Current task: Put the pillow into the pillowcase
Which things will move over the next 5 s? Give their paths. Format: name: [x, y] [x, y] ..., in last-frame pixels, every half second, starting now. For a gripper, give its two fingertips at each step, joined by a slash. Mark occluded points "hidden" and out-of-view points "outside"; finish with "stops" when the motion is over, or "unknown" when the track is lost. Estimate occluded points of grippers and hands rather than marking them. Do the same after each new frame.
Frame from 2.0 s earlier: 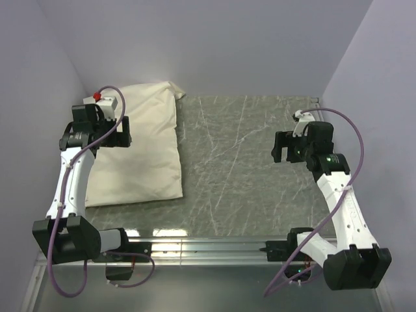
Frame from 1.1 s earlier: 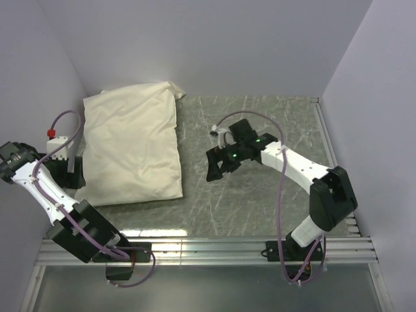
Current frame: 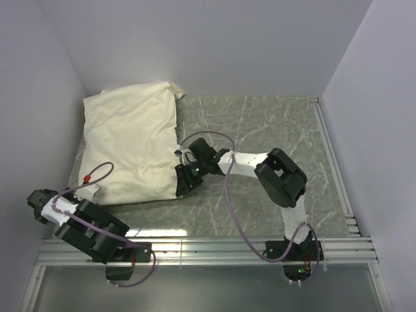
cream pillowcase: [132, 144] [132, 144] [132, 144] [127, 138] [150, 90] [236, 81] [290, 125] [261, 153] [250, 155] [247, 155] [253, 145]
robot's left gripper: [72, 212]/[91, 223] [70, 201]/[82, 208] [82, 207]/[82, 207] [56, 177]/[56, 177] [79, 92]/[79, 92] [138, 41]/[138, 41] [209, 102]/[209, 102] [178, 144]/[178, 144] [173, 162]/[175, 162] [155, 160]/[169, 160] [129, 138]/[148, 137]
robot's right gripper: [176, 196]/[182, 194] [177, 196]/[181, 195] [180, 195]/[180, 195] [174, 173]/[174, 173] [226, 84]/[226, 84] [336, 49]/[336, 49] [366, 35]/[366, 35] [251, 66]/[251, 66] [255, 139]/[272, 134] [282, 179]/[295, 176] [308, 138]/[322, 134]

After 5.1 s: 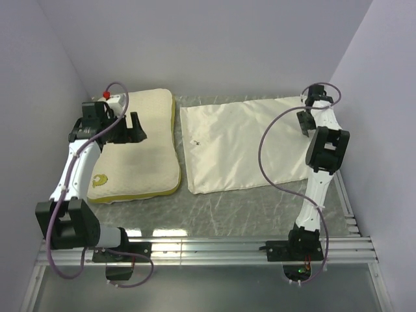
cream pillowcase: [254, 144] [254, 144] [254, 144] [257, 142] [260, 140] stops
cream pillow with yellow edge: [134, 147] [134, 147] [134, 147] [134, 147] [134, 148] [134, 149] [131, 153] [128, 157] [126, 160] stops
robot's left gripper: [127, 137]/[146, 136] [117, 141]/[134, 143] [119, 124]/[140, 120] [127, 130]/[145, 125] [125, 130]/[143, 126] [136, 133]/[153, 132] [140, 136]/[140, 136] [137, 142]/[139, 150] [141, 129]/[153, 140] [153, 139]/[153, 139] [150, 140]/[150, 140]
robot's right gripper: [308, 136]/[322, 132] [263, 143]/[277, 136] [253, 153]/[267, 150] [257, 161]/[271, 158] [288, 156]/[300, 153] [267, 143]/[281, 138] [255, 151]/[269, 148] [248, 153]/[261, 150] [242, 154]/[257, 151] [228, 156]/[237, 152] [214, 166]/[223, 161]

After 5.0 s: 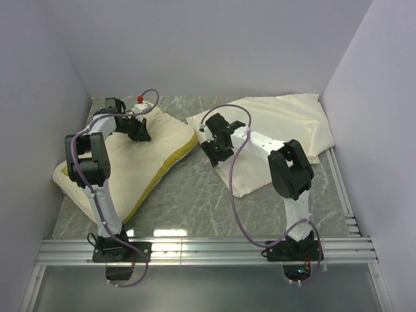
cream pillow with yellow edge: [125, 161] [124, 162] [123, 166] [122, 169] [126, 173] [141, 182] [161, 187] [172, 178] [174, 166] [179, 162] [178, 162]
robot's left gripper: [151, 140]/[151, 140] [151, 139]/[151, 139] [150, 142]/[150, 142] [149, 145]/[149, 145] [150, 148]/[150, 148] [169, 166]/[169, 166] [191, 177]/[191, 177] [204, 163]/[204, 163] [193, 146]/[193, 146] [204, 143]/[204, 143] [184, 141]/[192, 150]
robot's right gripper: [214, 166]/[223, 161] [218, 165]/[222, 162] [222, 157]/[222, 157] [221, 160]/[222, 159] [223, 157]/[223, 157] [226, 152]/[226, 152] [229, 147]/[229, 147] [230, 157]/[230, 157] [237, 160]/[237, 160] [222, 157]/[222, 157] [225, 150]/[225, 150]

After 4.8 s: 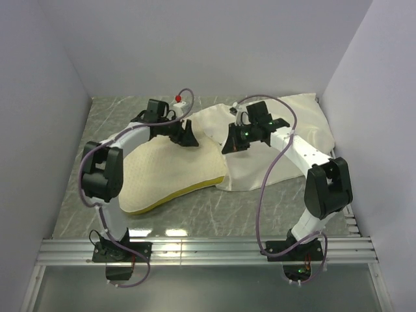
cream pillowcase: [267, 141] [267, 141] [270, 141] [268, 161] [267, 164] [267, 164] [267, 164] [267, 164] [265, 163] [257, 159] [242, 142]
cream pillow with yellow edge: [178, 162] [178, 162] [183, 161] [183, 176] [183, 179] [183, 179] [183, 179] [181, 179] [187, 178] [186, 175] [177, 165]
robot's left gripper: [191, 140]/[199, 145] [187, 177]/[190, 194] [200, 172]/[200, 172] [192, 194]/[190, 207] [172, 152]/[179, 165] [159, 137]/[170, 146] [157, 135]/[169, 144] [161, 145]/[168, 154] [175, 148]/[175, 148] [175, 141]/[175, 141] [150, 136]/[155, 136]
robot's right gripper: [222, 153]/[222, 153] [220, 154]/[220, 154] [207, 157]/[207, 157] [198, 177]/[203, 178] [206, 107]/[220, 102] [202, 133]/[214, 129] [199, 130]/[212, 127] [201, 135]/[201, 135] [186, 134]/[186, 134] [166, 133]/[166, 133] [177, 136]/[191, 130]

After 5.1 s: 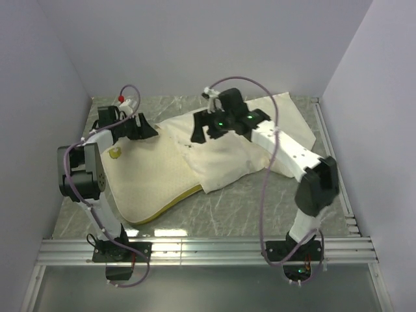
cream pillowcase: [239, 138] [239, 138] [239, 138] [248, 130] [248, 130] [250, 135] [258, 152] [256, 157] stops
cream pillow with yellow edge: [176, 163] [175, 163] [177, 162] [191, 149] [191, 149] [193, 151] [200, 162] [197, 168] [197, 168] [197, 169] [202, 170]
robot's left gripper: [147, 134]/[158, 133] [166, 175]/[174, 195] [176, 192]/[177, 192] [194, 166]/[194, 167] [192, 166]/[193, 166] [198, 160]/[199, 161] [187, 184]/[193, 195] [154, 140]/[167, 148] [134, 138]/[150, 140] [134, 148]/[150, 149] [160, 145]/[160, 145]
robot's right gripper: [191, 140]/[206, 134] [225, 181]/[241, 179] [226, 189]/[239, 186] [224, 181]/[239, 178] [224, 161]/[224, 161] [206, 168]/[206, 168] [209, 212]/[213, 208] [188, 133]/[198, 126] [174, 130]/[187, 124] [178, 133]/[178, 133] [164, 132]/[164, 132]

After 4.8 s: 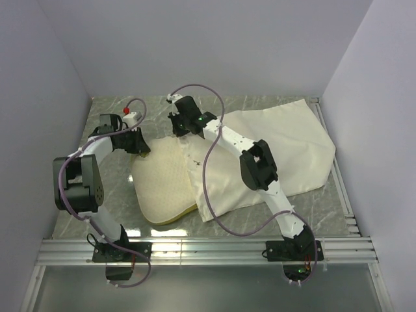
cream pillowcase: [256, 157] [251, 161] [250, 162] [251, 163] [239, 142] [236, 128] [237, 125] [237, 125] [252, 128] [268, 131] [268, 132]
cream pillow with yellow edge: [198, 169] [208, 172] [211, 175] [212, 178] [212, 157] [217, 143] [220, 140] [220, 139] [230, 138] [246, 141] [246, 145]
robot's left gripper: [150, 150]/[151, 150] [168, 144]/[168, 144] [140, 150]/[152, 161] [179, 207]/[175, 222] [208, 196]/[208, 197] [211, 178]/[211, 178] [212, 177]/[212, 177] [212, 175]/[212, 175] [218, 167]/[218, 167] [224, 167]/[232, 172] [173, 130]/[182, 139]
robot's right gripper: [173, 133]/[173, 133] [159, 133]/[159, 133] [183, 150]/[194, 146] [229, 171]/[235, 169] [214, 146]/[225, 143] [250, 178]/[261, 173] [251, 188]/[259, 182] [247, 174]/[248, 173] [236, 178]/[236, 178] [263, 181]/[263, 181] [272, 188]/[272, 188]

